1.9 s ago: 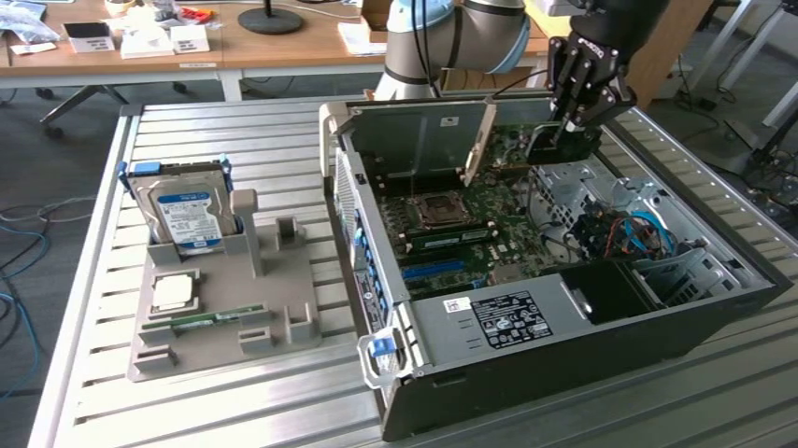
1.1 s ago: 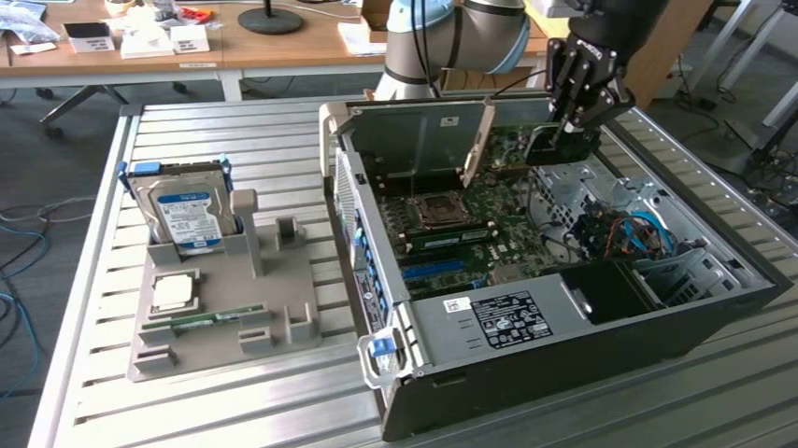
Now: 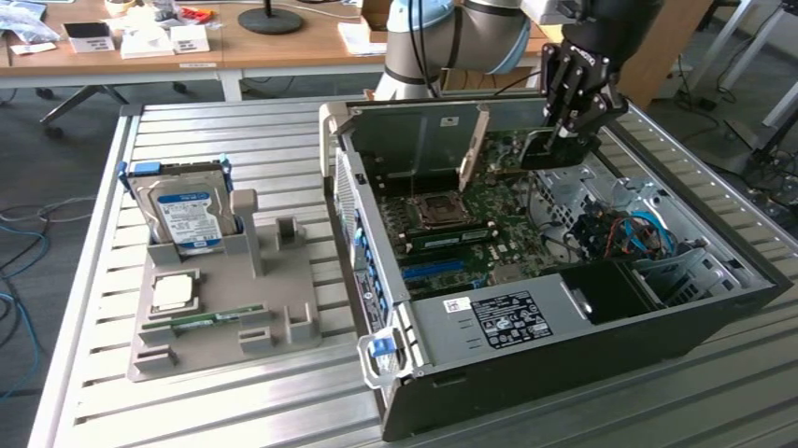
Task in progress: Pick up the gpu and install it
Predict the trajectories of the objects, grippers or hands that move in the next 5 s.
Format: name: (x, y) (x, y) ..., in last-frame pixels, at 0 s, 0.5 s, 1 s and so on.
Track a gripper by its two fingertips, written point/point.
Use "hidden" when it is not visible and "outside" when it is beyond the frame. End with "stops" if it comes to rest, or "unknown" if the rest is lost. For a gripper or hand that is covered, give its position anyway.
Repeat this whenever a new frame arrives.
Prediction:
green graphics card: (527, 151) (521, 154) (515, 157) (509, 161) (505, 166) (503, 168) (502, 170) (501, 172) stops
gripper: (547, 139)/(554, 148) (542, 141)/(548, 150) (536, 144)/(542, 153) (530, 148)/(536, 158) (526, 154)/(531, 163) (522, 159)/(528, 168) (521, 161)/(527, 170) stops

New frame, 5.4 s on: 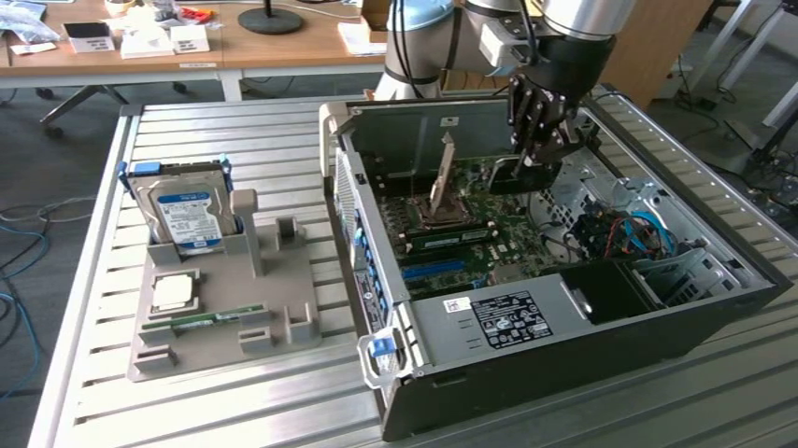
green graphics card: (494, 177) (491, 180) (488, 182) (486, 184) (484, 186) (482, 189) (480, 193) (478, 198) stops
gripper: (516, 166)/(521, 175) (512, 169)/(518, 178) (511, 171)/(516, 180) (511, 171)/(516, 180) (507, 173)/(513, 183) (501, 179)/(506, 188) (501, 182)/(506, 192) (500, 186)/(505, 196) (496, 189)/(501, 199) stops

